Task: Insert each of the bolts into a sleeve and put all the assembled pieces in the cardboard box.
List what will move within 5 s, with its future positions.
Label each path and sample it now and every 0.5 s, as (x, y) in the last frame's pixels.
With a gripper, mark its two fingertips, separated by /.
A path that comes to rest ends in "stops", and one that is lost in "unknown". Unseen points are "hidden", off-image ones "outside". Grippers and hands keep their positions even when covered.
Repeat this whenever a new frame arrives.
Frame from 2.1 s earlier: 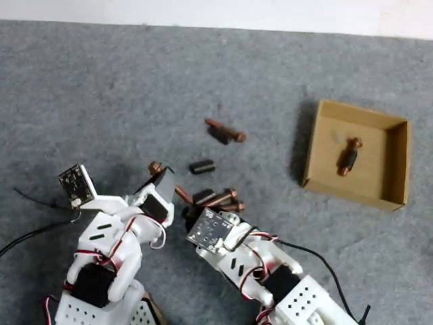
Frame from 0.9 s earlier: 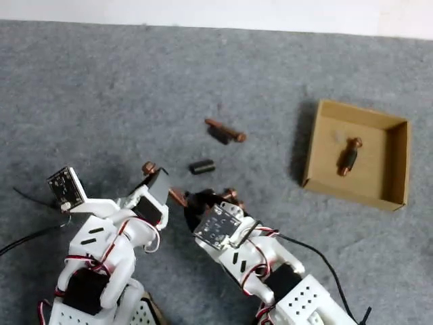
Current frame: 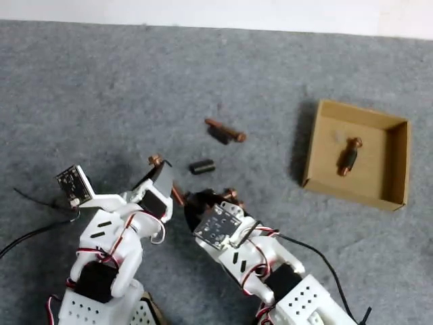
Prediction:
copper bolt: (169, 181) (169, 180) (170, 178) (171, 182) (175, 186) (184, 190) (193, 194) (222, 185) (257, 166) hidden hidden
black sleeve: (193, 202) (192, 203) (190, 204) (191, 203) (193, 202) (196, 200) (198, 198) (223, 185) (257, 166) hidden hidden
left gripper: (158, 166)/(166, 161) (159, 165)/(167, 160) (160, 163)/(168, 159) (160, 169)/(168, 163) (158, 174)/(170, 165) (153, 175)/(175, 160) (149, 176)/(180, 155) (130, 175)/(163, 145) (106, 171)/(132, 133) (103, 167)/(129, 131) (100, 162)/(126, 127)
right gripper: (187, 205)/(196, 196) (186, 206)/(195, 197) (185, 208)/(194, 198) (186, 207)/(195, 197) (188, 205)/(197, 196) (190, 203)/(200, 193) (193, 202)/(204, 191) (217, 187)/(229, 178) (265, 165)/(278, 160) (301, 160)/(315, 157) (331, 153)/(349, 154)

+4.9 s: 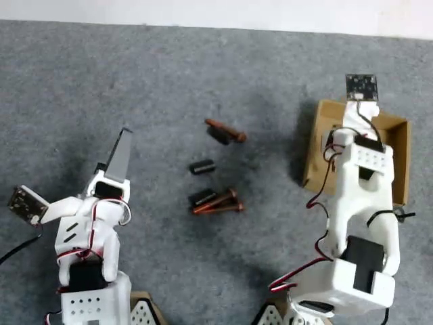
right gripper: (329, 156)/(345, 156) (285, 158)/(305, 155) (217, 170)/(235, 160) (198, 184)/(213, 171) (197, 180)/(211, 168) (197, 177)/(209, 165) (198, 174)/(208, 161) (197, 173)/(205, 160) (196, 172)/(203, 158) (194, 171)/(203, 159) (192, 170)/(206, 161)

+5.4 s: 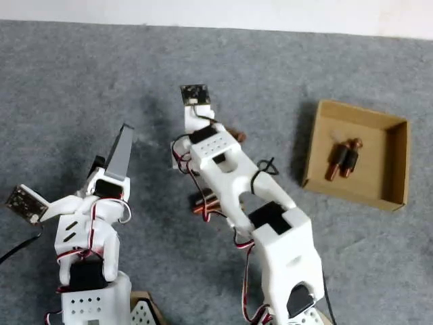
black sleeve: hidden (204, 169) (220, 175) (245, 185) (271, 194) hidden hidden hidden hidden hidden (275, 175)
right gripper: (190, 169)/(208, 163) (196, 169)/(210, 165) (214, 174)/(227, 172) (240, 184)/(253, 182) (266, 193)/(279, 192) (260, 201)/(272, 198) (259, 205)/(272, 202) (264, 205)/(276, 202) (269, 204)/(282, 202) (269, 197)/(282, 194) (268, 182)/(282, 179)

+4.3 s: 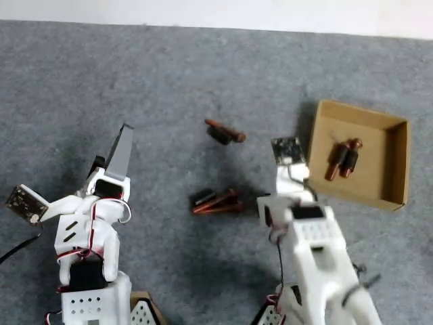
black sleeve: hidden hidden (275, 175) (275, 175) (281, 175) (288, 175) stops
left gripper: (100, 157)/(128, 125) (100, 157)/(128, 125) (100, 157)/(128, 125) (100, 157)/(128, 125) (117, 164)/(153, 139) (134, 183)/(178, 179) (142, 191)/(181, 198) (147, 187)/(177, 198) (152, 184)/(173, 197) (163, 181)/(181, 197) (173, 180)/(190, 196)
right gripper: (269, 203)/(282, 200) (269, 188)/(282, 185) (268, 175)/(282, 173) (268, 175)/(283, 173) (274, 174)/(288, 172) (281, 173)/(295, 172) stops

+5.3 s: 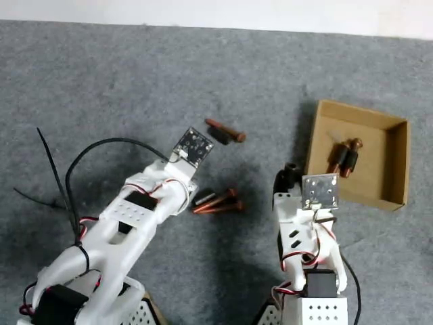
left gripper: (173, 179)/(190, 195) (173, 179)/(190, 195) (173, 179)/(190, 195) (173, 179)/(190, 195) (173, 179)/(190, 195) (173, 179)/(190, 195) (173, 180)/(190, 195) (173, 181)/(190, 197) (173, 181)/(189, 197) (173, 181)/(189, 197) (180, 171)/(196, 185)

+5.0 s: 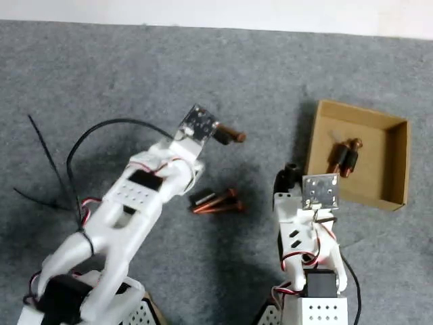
black sleeve: (290, 175) (290, 175) (290, 175) (290, 175) (290, 175) (290, 175) (290, 176) (290, 175) (278, 175) (255, 170) (235, 175)
copper bolt: (223, 209) (223, 209) (221, 216) (221, 217) hidden hidden hidden hidden (179, 165) (167, 153) (179, 157)
copper bolt: (216, 201) hidden hidden hidden hidden hidden hidden hidden (207, 190) stops
black sleeve: (203, 197) hidden hidden hidden hidden hidden hidden hidden (194, 179) stops
left gripper: (181, 170)/(197, 184) (203, 187)/(213, 202) (208, 192)/(219, 211) (210, 197)/(218, 220) (211, 196)/(219, 217) (212, 197)/(218, 215) (214, 202)/(218, 210) (196, 186)/(204, 193) (177, 158)/(185, 162) (162, 147)/(175, 150) (175, 154)/(186, 152)
right gripper: (283, 173)/(298, 172) (283, 173)/(298, 172) (283, 173)/(298, 172) (283, 173)/(298, 172) (283, 173)/(298, 172) (283, 173)/(298, 172) (282, 174)/(297, 173) (283, 173)/(298, 172) (271, 175)/(286, 172) (248, 170)/(262, 166) (226, 176)/(241, 169)

